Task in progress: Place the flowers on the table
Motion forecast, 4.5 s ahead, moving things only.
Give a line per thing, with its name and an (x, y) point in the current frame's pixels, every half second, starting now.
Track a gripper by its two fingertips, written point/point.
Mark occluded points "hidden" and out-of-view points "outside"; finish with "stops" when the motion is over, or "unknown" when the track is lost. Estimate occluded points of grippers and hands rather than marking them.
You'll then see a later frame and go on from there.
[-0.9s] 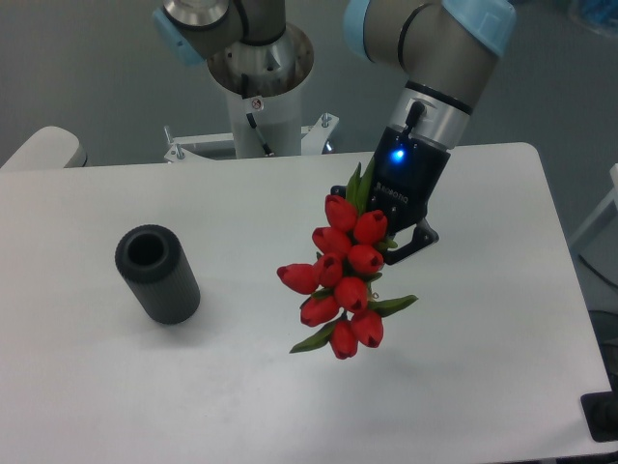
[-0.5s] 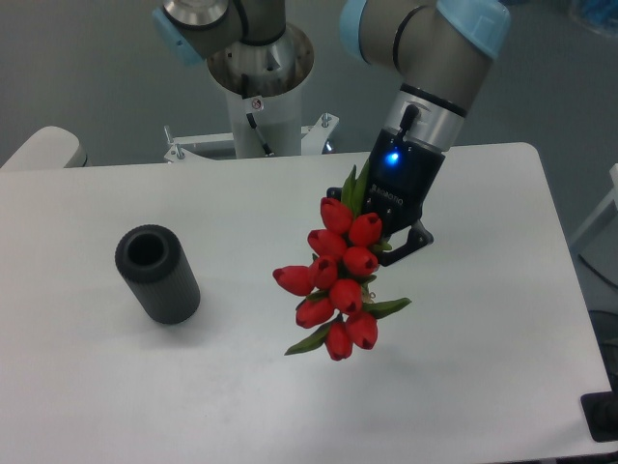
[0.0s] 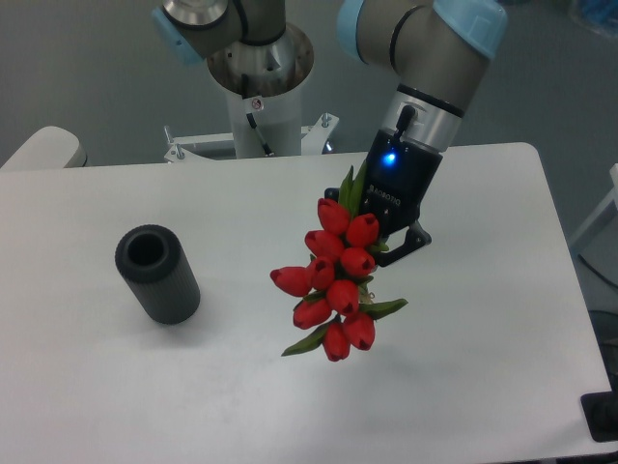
red tulip bouquet: (338, 273) (334, 275) (329, 272) (336, 271) (337, 295) (339, 308) (341, 314) (334, 312) (325, 309) (318, 306)
gripper: (350, 289)/(337, 281) (348, 288)/(335, 280) (347, 285)/(335, 278) (360, 261)/(350, 255) (355, 289)/(347, 282) (346, 316)/(340, 307) (348, 319)/(342, 309) (374, 330)/(342, 289) (380, 314)/(336, 278) (447, 273)/(410, 228)

